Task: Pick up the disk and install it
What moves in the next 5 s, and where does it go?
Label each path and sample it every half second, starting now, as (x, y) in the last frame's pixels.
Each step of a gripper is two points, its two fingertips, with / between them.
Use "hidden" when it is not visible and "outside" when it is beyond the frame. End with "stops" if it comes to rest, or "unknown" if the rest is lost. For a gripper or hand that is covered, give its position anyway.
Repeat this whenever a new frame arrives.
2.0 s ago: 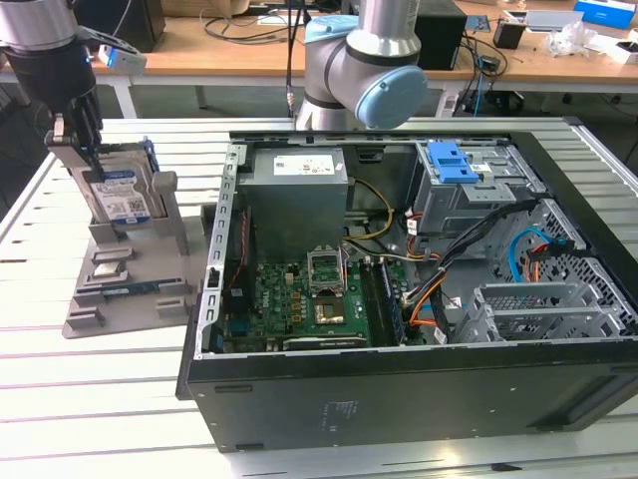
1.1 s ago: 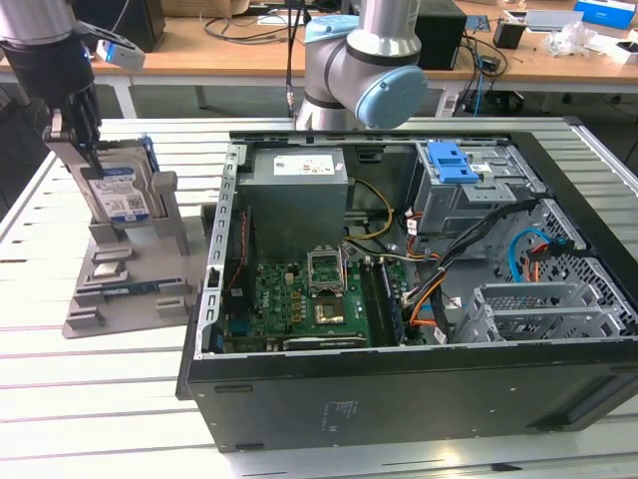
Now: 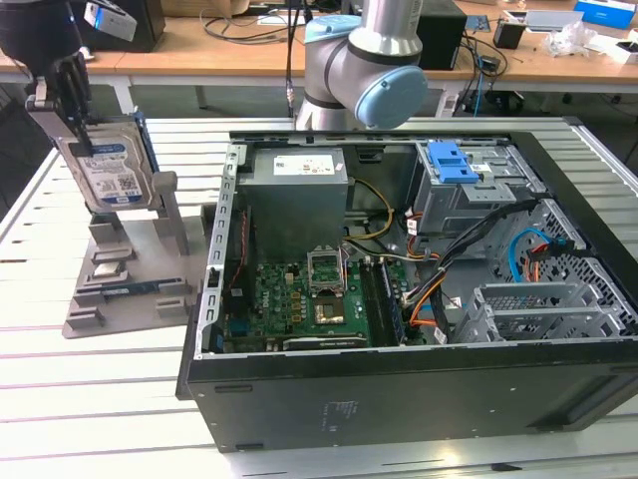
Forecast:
hard disk in blue caddy: (113, 168) (110, 160) (108, 156) (106, 152) (105, 148) (104, 145) (102, 141) (100, 136) (99, 132) (97, 128) (95, 125)
gripper: (88, 142)/(84, 155) (84, 134)/(80, 147) (82, 130)/(78, 142) (81, 125)/(76, 138) (79, 122)/(75, 135) (78, 119)/(73, 131) (76, 115)/(71, 127) (74, 111)/(69, 124) (73, 108)/(68, 120) (71, 104)/(66, 116) (69, 99)/(64, 111)

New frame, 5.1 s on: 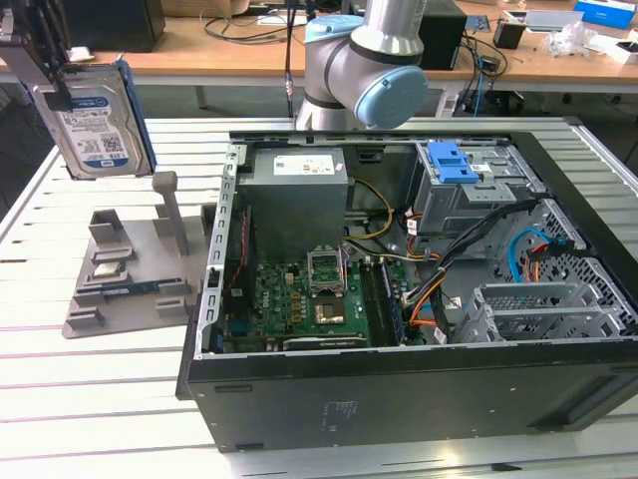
hard disk in blue caddy: (95, 124) (93, 119) (91, 113) (89, 107) (87, 103) (87, 103) (90, 103) (95, 103) (101, 103) (110, 103) (118, 103)
gripper: (69, 98)/(63, 110) (66, 93)/(61, 105) (63, 86)/(57, 98) (59, 78)/(54, 90) (59, 76)/(53, 88) (59, 76)/(53, 88) (60, 76)/(54, 88) (67, 76)/(61, 88) (76, 76)/(71, 87) (84, 76)/(79, 87) (96, 76)/(92, 87)

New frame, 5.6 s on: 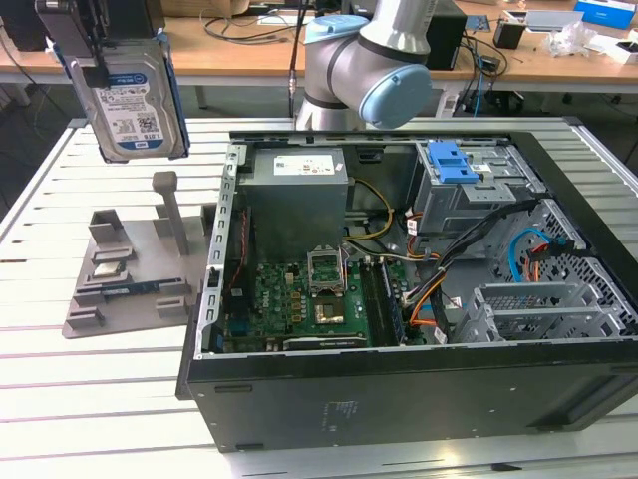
hard disk in blue caddy: (129, 103) (127, 94) (122, 76) (116, 52) (116, 48) (119, 48) (135, 48) (154, 48) (177, 48) (197, 48) (213, 49)
gripper: (105, 75)/(101, 87) (102, 66)/(98, 78) (94, 43)/(89, 54) (84, 14)/(79, 24) (84, 13)/(78, 23) (89, 13)/(83, 23) (103, 13)/(98, 23) (128, 13)/(125, 23) (152, 13)/(149, 23) (176, 13)/(175, 23) (197, 14)/(197, 23)

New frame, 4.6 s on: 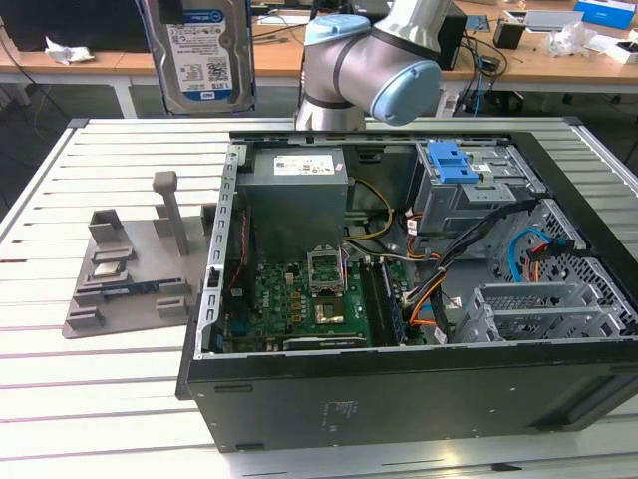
hard disk in blue caddy: (201, 48) (216, 49) (225, 52) (224, 55) (224, 58) (223, 60) (223, 64) (223, 66) (222, 69) stops
gripper: (182, 13)/(181, 23) (200, 14)/(199, 24) (202, 18)/(202, 28) (201, 22)/(201, 32) (201, 25)/(200, 35) (200, 27)/(200, 38) (200, 29)/(199, 41) (199, 31)/(199, 43) (199, 34)/(199, 45) stops

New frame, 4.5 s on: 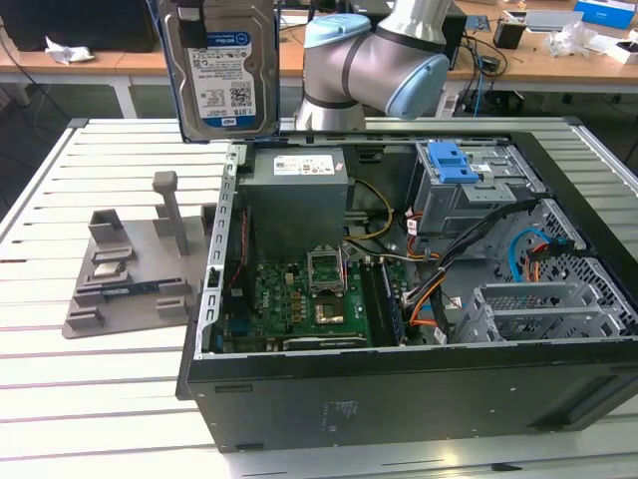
hard disk in blue caddy: (222, 71) (221, 73) (221, 75) (220, 78) (219, 81) (219, 84) (218, 86) (218, 89) (218, 92) (217, 95) (217, 100)
gripper: (199, 36)/(198, 48) (198, 38)/(198, 50) (198, 40)/(197, 53) (197, 43)/(196, 56) (196, 46)/(196, 59) (196, 49)/(195, 62) (195, 52)/(194, 65) (194, 54)/(194, 68) (194, 57)/(193, 71) (193, 61)/(192, 75) (192, 64)/(191, 80)

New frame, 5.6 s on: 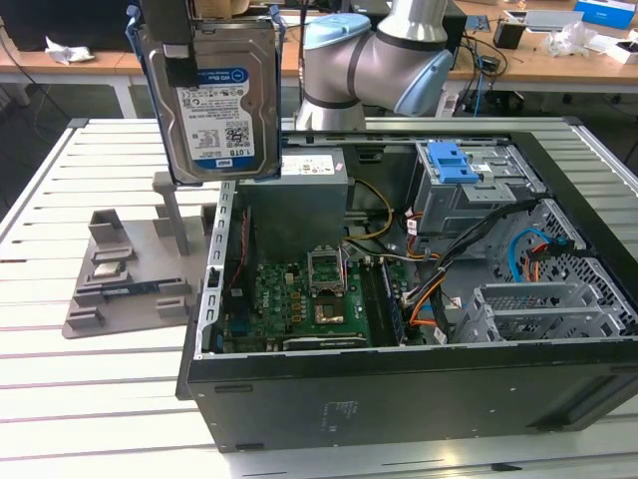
hard disk in blue caddy: (215, 106) (214, 111) (213, 115) (212, 121) (213, 127) (229, 132) (244, 137) (259, 143) (273, 144) (287, 144) (300, 144)
gripper: (190, 70)/(189, 86) (189, 76)/(188, 92) (188, 80)/(187, 97) (187, 85)/(185, 103) (185, 92)/(183, 111) (184, 104)/(183, 124) (204, 108)/(204, 128) (229, 108)/(230, 128) (246, 108)/(248, 128) (259, 109)/(262, 128) (272, 109)/(275, 129)

